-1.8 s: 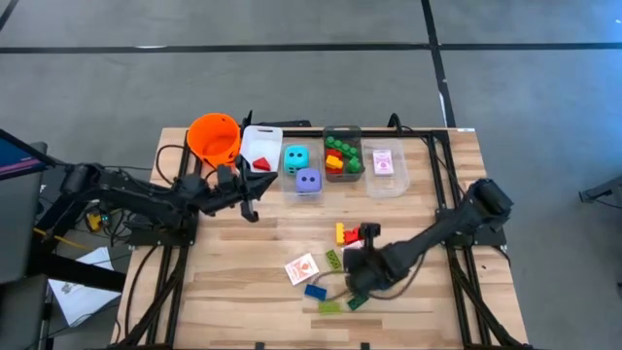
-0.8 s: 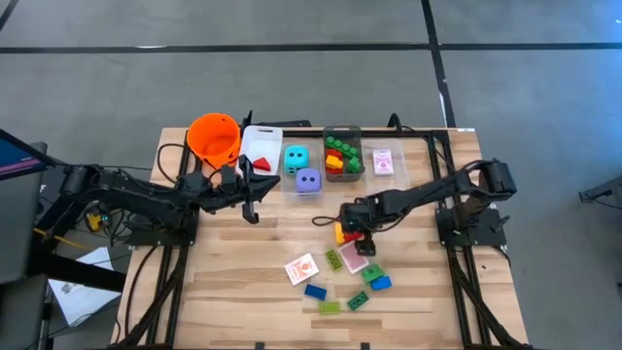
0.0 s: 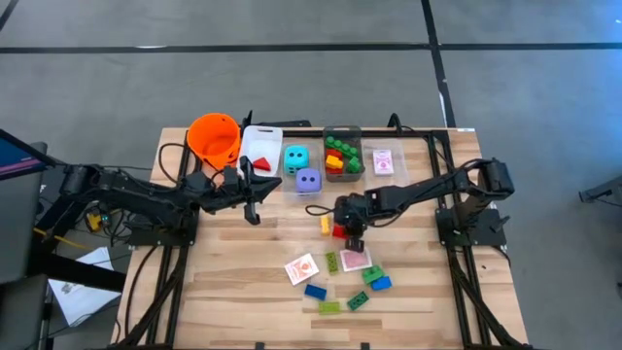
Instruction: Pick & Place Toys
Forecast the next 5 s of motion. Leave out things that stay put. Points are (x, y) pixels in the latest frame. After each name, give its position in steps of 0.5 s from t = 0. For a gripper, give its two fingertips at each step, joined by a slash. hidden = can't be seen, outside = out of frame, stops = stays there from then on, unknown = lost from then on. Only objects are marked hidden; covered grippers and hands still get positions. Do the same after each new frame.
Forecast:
robot's left gripper: (282, 180)/(282, 180) (283, 181)/(283, 181) (284, 183)/(284, 183) (281, 179)/(281, 179) (276, 173)/(276, 173) (272, 164)/(272, 164) stops
robot's right gripper: (343, 232)/(344, 229) (336, 212)/(336, 212) (338, 219)/(341, 210) (332, 220)/(347, 206) (335, 224)/(355, 215) (331, 233)/(350, 223) (336, 237)/(355, 226) (338, 239)/(353, 231) (336, 226)/(338, 223) (341, 204)/(342, 202) (333, 230)/(345, 216)

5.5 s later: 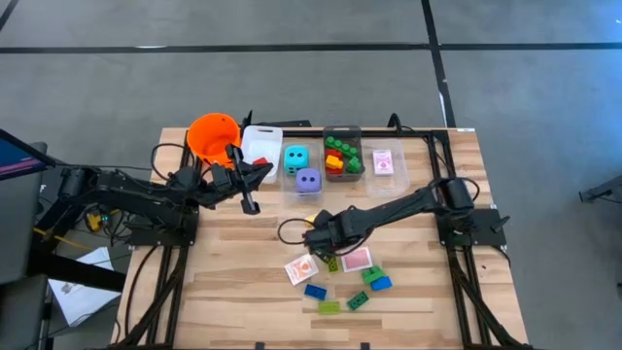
red toy block: (337, 240) (336, 240) (335, 240) (337, 223) (338, 201) (346, 180) (353, 158) (345, 150) (346, 154) stops
robot's left gripper: (273, 165)/(273, 165) (273, 164)/(273, 164) (273, 164)/(273, 164) (273, 165)/(273, 165) (273, 159)/(273, 159) (262, 150)/(262, 150) (261, 145)/(261, 145) (272, 150)/(272, 150) (278, 161)/(278, 161) (291, 206)/(293, 215) (300, 211)/(306, 227)
robot's right gripper: (327, 242)/(342, 223) (328, 249)/(342, 233) (329, 246)/(335, 238) (330, 230)/(336, 221) (337, 193)/(345, 184) (369, 185)/(379, 179) (352, 160)/(361, 154) (339, 145)/(353, 136) (327, 183)/(338, 165) (335, 239)/(345, 218) (336, 249)/(347, 228)

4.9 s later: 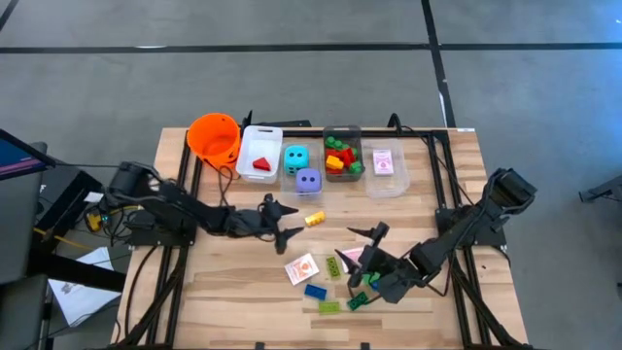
yellow toy block: (315, 219) (315, 219) (315, 219) (317, 209) (296, 182) (265, 161) (266, 168) stops
robot's left gripper: (299, 211)/(304, 227) (309, 214)/(317, 232) (305, 214)/(313, 228) (314, 217)/(316, 222) (288, 177)/(292, 182) (254, 161)/(259, 165) (243, 152)/(259, 160) (287, 201)/(297, 215) (298, 255)/(302, 276) (296, 264)/(300, 289) (283, 260)/(288, 283)
robot's right gripper: (336, 249)/(347, 228) (335, 238)/(347, 219) (334, 235)/(346, 216) (334, 237)/(346, 218) (333, 244)/(344, 224) (332, 246)/(343, 226) (330, 245)/(341, 225) (332, 251)/(340, 230) (331, 254)/(339, 232) (330, 247)/(338, 226) (332, 244)/(339, 223)

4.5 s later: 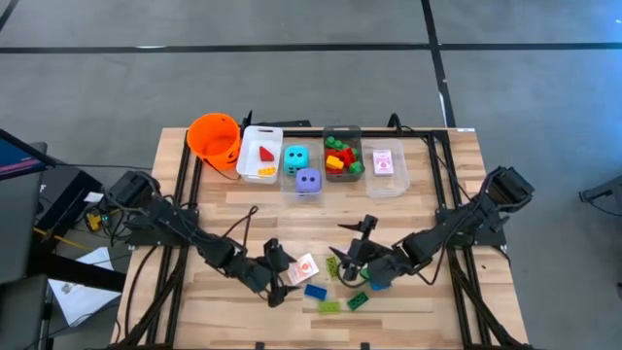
lime green brick: (333, 266) (333, 266) (333, 266) (333, 266) (333, 266) (333, 266) (333, 270) (332, 278) (330, 286) stops
robot's left gripper: (296, 264)/(300, 289) (283, 260)/(288, 283) (284, 264)/(291, 286) (280, 263)/(290, 283) (278, 262)/(292, 279) (280, 258)/(293, 277) (282, 258)/(293, 279) (288, 259)/(299, 282) (293, 263)/(303, 285) (296, 260)/(307, 282) (297, 256)/(309, 276)
robot's right gripper: (330, 247)/(338, 226) (332, 244)/(339, 223) (336, 251)/(341, 230) (336, 250)/(342, 229) (337, 250)/(343, 229) (337, 250)/(344, 229) (338, 249)/(344, 229) (336, 246)/(343, 226) (332, 262)/(334, 242) (365, 276)/(363, 253) (361, 276)/(358, 255)

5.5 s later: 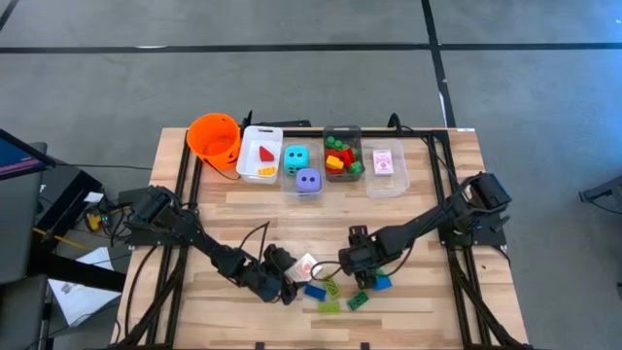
robot's left gripper: (297, 261)/(307, 282) (301, 256)/(308, 279) (304, 246)/(312, 269) (303, 253)/(310, 275) stops
robot's right gripper: (353, 270)/(350, 249) (351, 258)/(350, 234) (350, 246)/(352, 223) (349, 243)/(352, 220) (350, 247)/(352, 226) (347, 252)/(347, 234) (346, 254)/(346, 235) (344, 252)/(344, 230) (343, 251)/(344, 228) (345, 253)/(346, 230) (350, 254)/(350, 232)

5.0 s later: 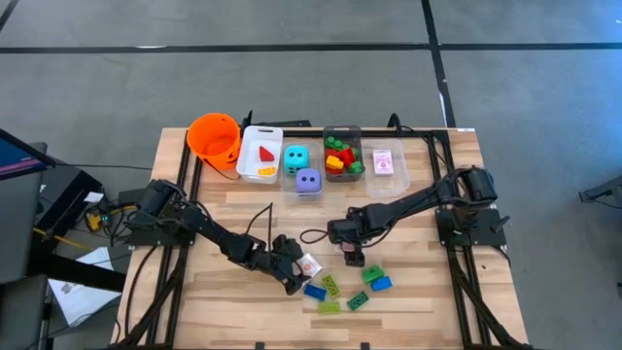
pink playing card box: (350, 242) (348, 240) hidden (395, 153) (385, 163) hidden (390, 179) stops
bright blue brick: (381, 283) (381, 283) (381, 283) (381, 283) (381, 283) (381, 283) (381, 283) (381, 283) (381, 283) hidden (435, 328)
robot's left gripper: (302, 256)/(310, 278) (302, 256)/(310, 278) (302, 258)/(309, 280) (302, 258)/(310, 280) (302, 258)/(310, 280) (304, 258)/(311, 280) (323, 238)/(329, 262) (331, 214)/(340, 236) (335, 208)/(342, 231) stops
robot's right gripper: (350, 254)/(350, 232) (342, 250)/(343, 231) (354, 211)/(361, 192) (390, 148)/(406, 135) (383, 153)/(396, 140) (369, 186)/(377, 171) (359, 230)/(366, 214) (357, 253)/(363, 238) (366, 286)/(364, 270) (368, 283)/(369, 269) (368, 281)/(368, 270)

